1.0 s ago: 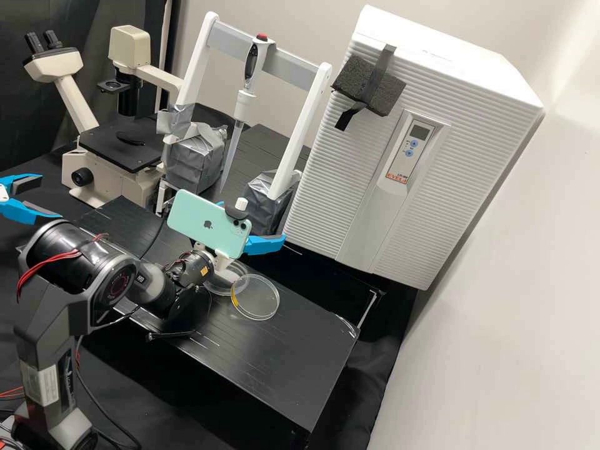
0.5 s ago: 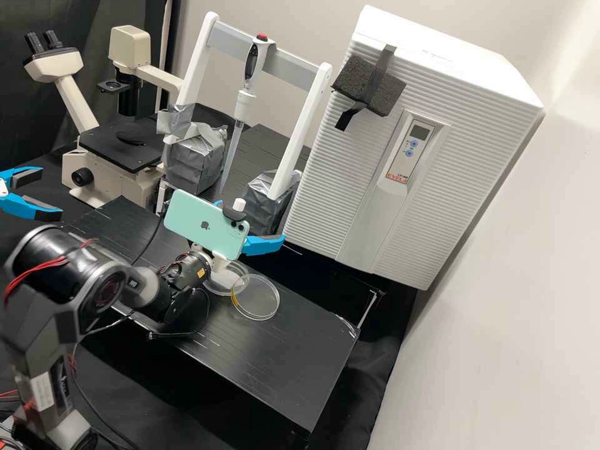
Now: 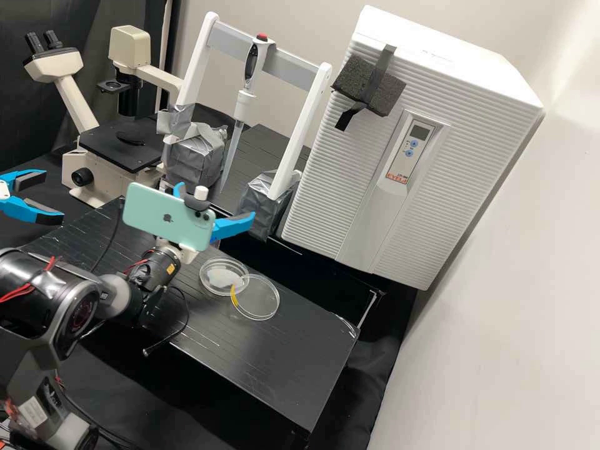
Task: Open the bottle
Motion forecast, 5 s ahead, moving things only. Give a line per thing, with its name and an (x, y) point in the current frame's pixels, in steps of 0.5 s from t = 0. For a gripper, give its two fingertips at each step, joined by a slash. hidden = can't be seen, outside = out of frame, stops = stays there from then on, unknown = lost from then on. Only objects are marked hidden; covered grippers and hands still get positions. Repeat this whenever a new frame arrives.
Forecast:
robot's right gripper: (253, 219)/(172, 184) (233, 202)/(151, 177) (242, 214)/(164, 186) (220, 209)/(199, 201) (214, 206)/(193, 199) (214, 206)/(193, 199) (217, 209)/(196, 201) (220, 209)/(200, 201) (217, 193)/(195, 185) (168, 212)/(144, 204) (168, 226)/(144, 220)

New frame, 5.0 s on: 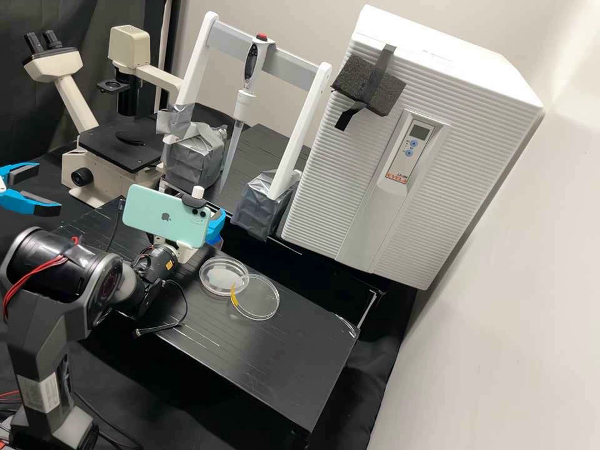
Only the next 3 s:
blue bottle cap: (207, 217) (205, 208) (196, 206) (153, 221) (158, 233) (161, 233) (165, 235)
robot's right gripper: (220, 209)/(200, 201) (217, 194)/(195, 185) (169, 212)/(144, 204) (168, 226)/(144, 220) (177, 228)/(154, 221) (205, 245)/(118, 221) (210, 233)/(122, 204)

